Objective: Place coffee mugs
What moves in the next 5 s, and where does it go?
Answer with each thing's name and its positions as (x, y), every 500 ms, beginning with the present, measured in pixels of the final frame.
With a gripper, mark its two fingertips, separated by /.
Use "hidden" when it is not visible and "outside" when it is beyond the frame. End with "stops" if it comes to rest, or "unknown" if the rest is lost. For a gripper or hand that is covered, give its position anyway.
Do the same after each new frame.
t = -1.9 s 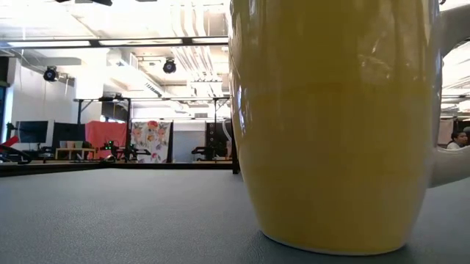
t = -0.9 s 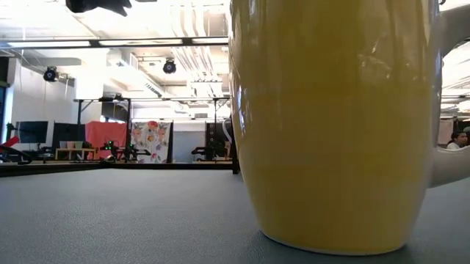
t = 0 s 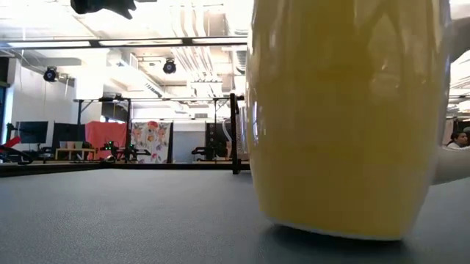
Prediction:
yellow mug: (352, 101) (386, 103) (377, 95) (369, 105) (376, 120) (379, 125) (381, 126) (383, 127) stops
robot's left gripper: (132, 18)/(134, 12) (135, 17)/(138, 11) (138, 17)/(141, 11) (146, 11)/(149, 8) (147, 3)/outside outside outside (163, 7)/(167, 3) stops
robot's right gripper: (347, 104)/(347, 113) (380, 111)/(380, 111) (360, 94)/(360, 94) (359, 102)/(359, 102) (369, 113)/(369, 113) (377, 121)/(377, 121) stops

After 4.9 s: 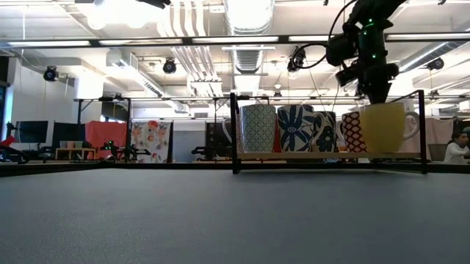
robot's left gripper: (164, 7)/(168, 4) (164, 7)/(168, 4) (164, 7)/(168, 4) (164, 7)/(168, 4) (164, 7)/(168, 4) (163, 8)/(167, 5) (166, 8)/(169, 3) (130, 32)/(132, 25) outside outside outside
robot's right gripper: (375, 121)/(375, 121) (378, 117)/(378, 117) (378, 118)/(378, 118) (378, 118)/(378, 118) (378, 117)/(378, 117) (371, 109)/(372, 109) (365, 98)/(367, 98) (348, 81)/(349, 82) (355, 48)/(355, 53) (352, 37)/(352, 44) (352, 37)/(351, 44)

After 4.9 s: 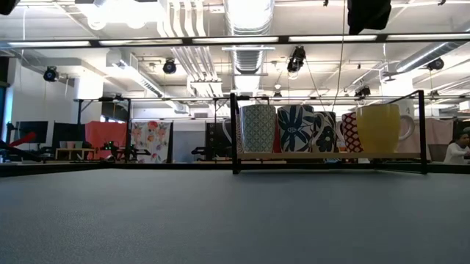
gray diamond-patterned mug: hidden hidden (203, 117) (222, 126) (241, 133) (261, 140) (260, 145) (256, 146) stops
robot's left gripper: outside outside (178, 112)/(178, 112) (214, 118)/(215, 118) (222, 133)/(223, 132) (247, 120)/(250, 118) (243, 119)/(251, 115) (207, 91)/(213, 87) (146, 55)/(148, 52) (122, 22)/(124, 18) (107, 17)/(109, 14)
robot's right gripper: (352, 37)/(352, 44) (351, 39)/(351, 44) (350, 40)/(349, 45) (342, 60)/(343, 63) (322, 66)/(324, 68) (322, 68)/(324, 70) (322, 68)/(324, 70) (303, 86)/(306, 87) (275, 122)/(278, 123) (269, 126)/(276, 128) (266, 138)/(274, 141)

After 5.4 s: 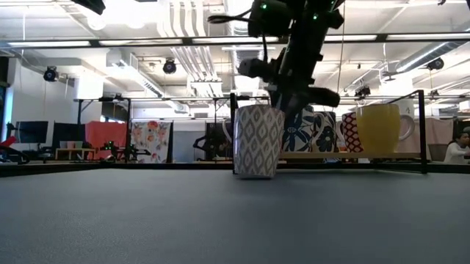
gray diamond-patterned mug: (258, 141) (327, 114) (342, 100) (338, 117) (336, 120) (336, 125) (333, 127) (333, 127) (334, 128) stops
robot's left gripper: (102, 14)/(104, 10) (94, 10)/(96, 6) (95, 10)/(98, 6) (95, 10)/(98, 7) (94, 9)/(97, 6) stops
robot's right gripper: (272, 138)/(273, 138) (334, 112)/(334, 112) (351, 96)/(352, 96) (347, 109)/(347, 109) (344, 112)/(344, 112) (344, 116)/(344, 115) (344, 121)/(344, 121) (343, 122)/(349, 121) (344, 119)/(349, 118) (345, 116)/(349, 116) (340, 107)/(344, 106)

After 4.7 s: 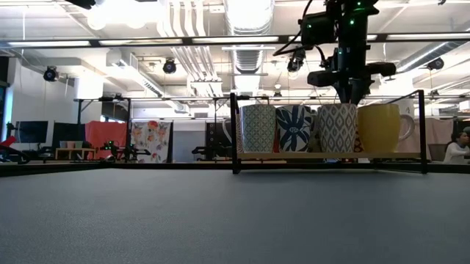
robot's left gripper: (91, 9)/(94, 5) (91, 9)/(94, 5) (88, 3)/outside (112, 36)/(110, 28) (134, 49)/(132, 39) (136, 62)/(134, 52) (138, 87)/(137, 78) (137, 98)/(137, 89) (135, 110)/(136, 102) (138, 107)/(138, 99) (136, 90)/(135, 80)
robot's right gripper: (345, 116)/(349, 115) (333, 93)/(337, 93) (316, 54)/(319, 56) (299, 34)/(301, 38) (298, 40)/(298, 45) (318, 60)/(317, 66) (339, 83)/(338, 90) (354, 113)/(353, 119) (364, 143)/(364, 149) (364, 144)/(364, 149) (392, 171)/(392, 175)

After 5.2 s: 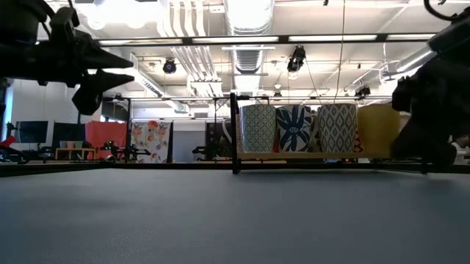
robot's left gripper: (134, 79)/(133, 69) (128, 58)/(125, 47) (122, 43)/(118, 31) stops
robot's right gripper: (391, 160)/(391, 164) (382, 113)/(381, 120) (382, 87)/(381, 94) (376, 81)/(375, 88) (372, 76)/(371, 83) stops

